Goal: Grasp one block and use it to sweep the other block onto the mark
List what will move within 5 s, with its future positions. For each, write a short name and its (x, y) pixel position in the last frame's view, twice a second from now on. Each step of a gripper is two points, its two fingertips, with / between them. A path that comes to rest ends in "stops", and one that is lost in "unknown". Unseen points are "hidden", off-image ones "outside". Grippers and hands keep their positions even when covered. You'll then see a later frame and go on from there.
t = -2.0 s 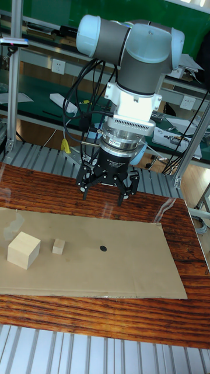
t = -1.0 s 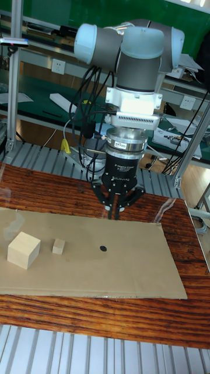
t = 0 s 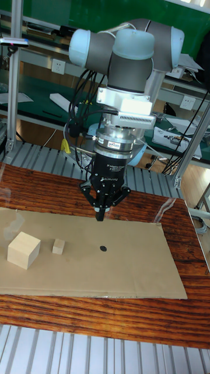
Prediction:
black two-finger gripper: (99, 221)/(102, 221) (96, 217)/(99, 218) (90, 215)/(93, 215) (73, 216)/(76, 216) (61, 219)/(68, 220) (52, 222)/(64, 224) (38, 223)/(63, 226) (25, 222)/(56, 226) (15, 222)/(47, 225) (11, 222)/(44, 227) (8, 229)/(41, 234)

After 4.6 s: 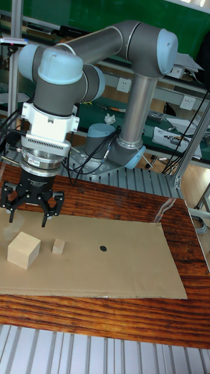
large wooden block: (24, 250) (24, 250) (24, 250) (24, 250) (24, 250) (23, 250) (22, 250) (23, 250) (27, 250) (31, 250) (35, 250)
black two-finger gripper: (11, 222)/(43, 227) (7, 231)/(41, 236) (6, 237)/(40, 243) (7, 240)/(41, 245) (7, 244)/(41, 249) (7, 246)/(40, 251) (8, 249)/(38, 253) (10, 250)/(38, 253) (14, 250)/(41, 253) (17, 251)/(45, 253) (22, 251)/(49, 253)

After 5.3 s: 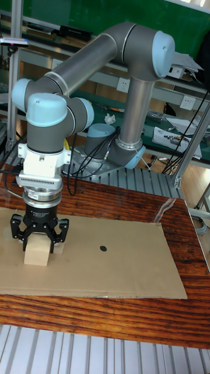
large wooden block: (37, 250) (46, 250) (54, 250) (62, 250) (72, 251) (82, 251) (85, 251) (81, 249) (78, 248) (77, 247) (77, 245)
small wooden block: (59, 247) (64, 247) (71, 247) (79, 246) (87, 246) (94, 245) (97, 245) stops
black two-finger gripper: (25, 251)/(52, 253) (34, 252)/(60, 254) (42, 252)/(68, 254) (50, 251)/(76, 254) (60, 251)/(86, 254) (70, 251)/(96, 254) (73, 250)/(98, 253) (69, 248)/(94, 251) (66, 246)/(91, 249) (65, 244)/(90, 247) (65, 242)/(89, 244)

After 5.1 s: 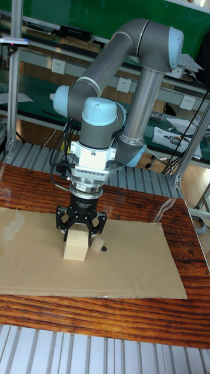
large wooden block: (76, 245) (78, 245) (78, 244) (77, 244) (75, 243) (77, 241) (80, 240) (83, 241) (85, 242) (88, 244) (88, 247)
small wooden block: (97, 245) (97, 245) (97, 245) (97, 245) (97, 245) (97, 245) (97, 245) (99, 245) (101, 245) (103, 246) (105, 247)
black two-finger gripper: (65, 241)/(89, 244) (66, 241)/(90, 243) (67, 240)/(91, 243) (65, 239)/(89, 242) (64, 238)/(88, 242) (66, 237)/(90, 241) (69, 236)/(93, 240) (72, 237)/(95, 240) (74, 238)/(98, 241) (77, 240)/(101, 243) (77, 242)/(101, 245)

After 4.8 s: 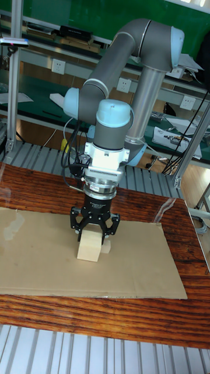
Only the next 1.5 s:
large wooden block: (90, 246) (85, 248) (80, 247) (77, 247)
black two-finger gripper: (79, 241)/(102, 245) (74, 244)/(98, 247) (65, 239)/(94, 241) (58, 235)/(76, 236)

